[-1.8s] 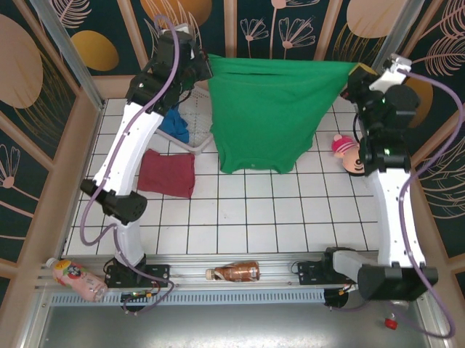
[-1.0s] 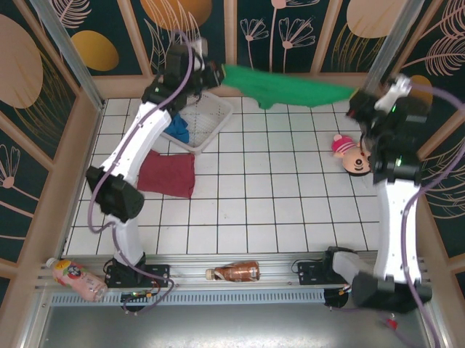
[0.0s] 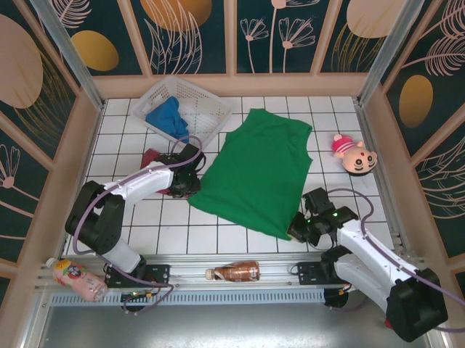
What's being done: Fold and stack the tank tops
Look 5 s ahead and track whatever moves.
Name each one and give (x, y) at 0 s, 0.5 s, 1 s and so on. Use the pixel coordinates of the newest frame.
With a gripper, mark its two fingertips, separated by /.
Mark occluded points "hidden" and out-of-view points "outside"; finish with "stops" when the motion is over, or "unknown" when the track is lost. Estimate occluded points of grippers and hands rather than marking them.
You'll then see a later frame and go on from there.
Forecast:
folded dark red tank top: (166, 174) (166, 174) (163, 172) (160, 169) stops
robot's left gripper: (187, 191)/(191, 190) (201, 187)/(211, 184) (203, 202)/(214, 200) (192, 196)/(202, 195) (190, 181)/(201, 180) (224, 185)/(238, 186) (250, 224)/(264, 225) (254, 242)/(266, 244) (260, 246)/(260, 246) (264, 241)/(264, 242) (253, 230)/(254, 230)
robot's right gripper: (289, 234)/(289, 234) (287, 210)/(297, 217) (285, 192)/(291, 195) (274, 214)/(279, 216) (277, 193)/(286, 198) (305, 179)/(315, 184) (302, 179)/(310, 183) (305, 180)/(309, 181) (305, 178)/(306, 179) (308, 172)/(308, 172) (297, 162)/(299, 163)

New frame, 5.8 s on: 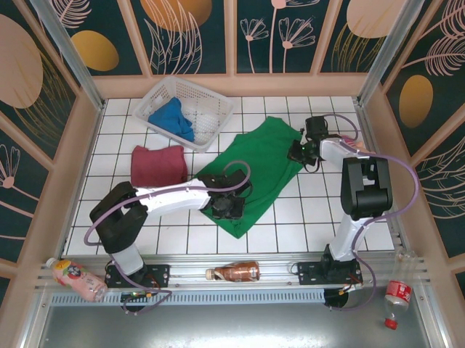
robot's left gripper: (235, 215)/(236, 215) (228, 216)/(229, 216) (220, 217)/(227, 218) (220, 207)/(236, 208) (237, 216)/(253, 217) (228, 225)/(243, 226) (226, 227)/(241, 228) (223, 228)/(238, 229) stops
robot's right gripper: (290, 157)/(293, 158) (286, 158)/(290, 160) (288, 151)/(295, 155) (320, 141)/(330, 146) (316, 142)/(325, 147) (318, 145)/(321, 147) (316, 137)/(318, 138) (309, 138)/(313, 140) (316, 147)/(325, 151) (311, 166)/(313, 167) (303, 154)/(304, 155)

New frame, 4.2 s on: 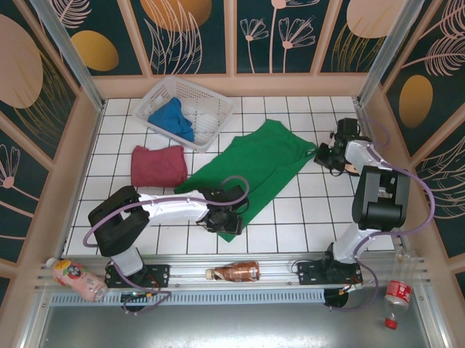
robot's right gripper: (317, 161)/(320, 162) (306, 163)/(308, 164) (301, 154)/(303, 155) (301, 145)/(303, 146) (305, 140)/(307, 141) (325, 143)/(329, 145) (311, 153)/(314, 155) (306, 146)/(309, 148) (303, 144)/(305, 145) (302, 139)/(305, 140) (297, 140)/(300, 140)

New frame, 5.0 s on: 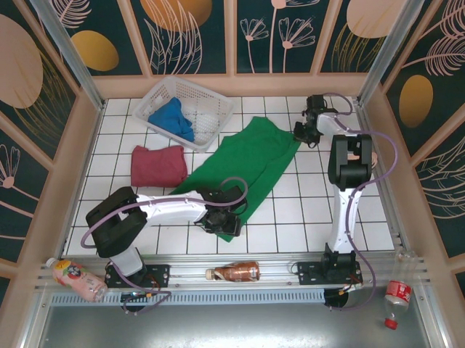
green tank top: (238, 175) (238, 175) (239, 176) (257, 187) (270, 194) (270, 194) (270, 194) (270, 194) (270, 193) (272, 195) (275, 196)
robot's left gripper: (220, 230)/(234, 232) (220, 215)/(235, 216) (220, 210)/(234, 211) (239, 225)/(252, 227) (231, 212)/(246, 213) (184, 208)/(198, 206) (190, 199)/(203, 198) (198, 202)/(202, 201) (202, 196)/(203, 196) (214, 203)/(215, 203) (221, 222)/(221, 222)
robot's right gripper: (297, 140)/(300, 141) (298, 134)/(304, 135) (269, 150)/(276, 151) (295, 162)/(302, 164) (297, 146)/(308, 148) (252, 144)/(262, 145) (253, 150)/(261, 150) (257, 150)/(257, 150) (260, 143)/(260, 143) (269, 147)/(269, 147) (278, 158)/(278, 158)

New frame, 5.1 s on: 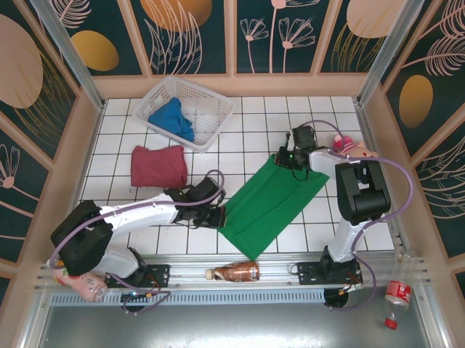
robot's left gripper: (222, 223)/(222, 223) (222, 231)/(226, 231) (223, 224)/(234, 226) (231, 215)/(243, 217) (228, 220)/(241, 222) (229, 223)/(241, 225) (232, 225)/(243, 227) (232, 226)/(244, 227) (232, 226)/(244, 227) (235, 211)/(247, 213) (234, 211)/(246, 212)
robot's right gripper: (278, 160)/(278, 160) (282, 166)/(283, 167) (292, 158)/(297, 160) (289, 137)/(297, 139) (289, 134)/(294, 135) (298, 135)/(298, 135) (307, 139)/(307, 139) (310, 143)/(310, 143) (302, 137)/(304, 137) (305, 126)/(311, 128) (287, 169)/(291, 171)

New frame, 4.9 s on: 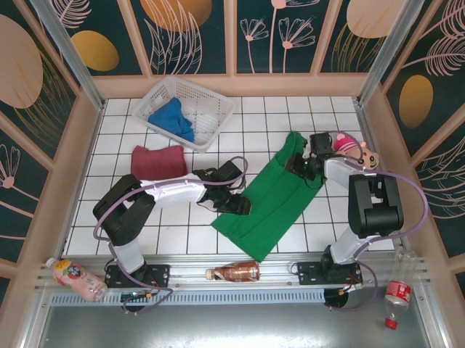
green tank top: (276, 196) (272, 185) (270, 174) stops
robot's left gripper: (234, 210)/(247, 212) (231, 215)/(243, 216) (228, 210)/(240, 211) (219, 192)/(233, 192) (212, 189)/(229, 189) (206, 194)/(223, 194) (203, 199)/(221, 199) (202, 202)/(219, 202) (207, 211)/(221, 209) (220, 216)/(230, 215) (229, 212)/(229, 212)
robot's right gripper: (288, 167)/(292, 169) (279, 164)/(283, 166) (268, 144)/(272, 144) (265, 142)/(275, 141) (253, 201)/(265, 191) (249, 226)/(256, 210) (247, 222)/(251, 212) (246, 219)/(246, 218) (247, 222)/(251, 212) (269, 237)/(272, 223) (270, 233)/(270, 231)

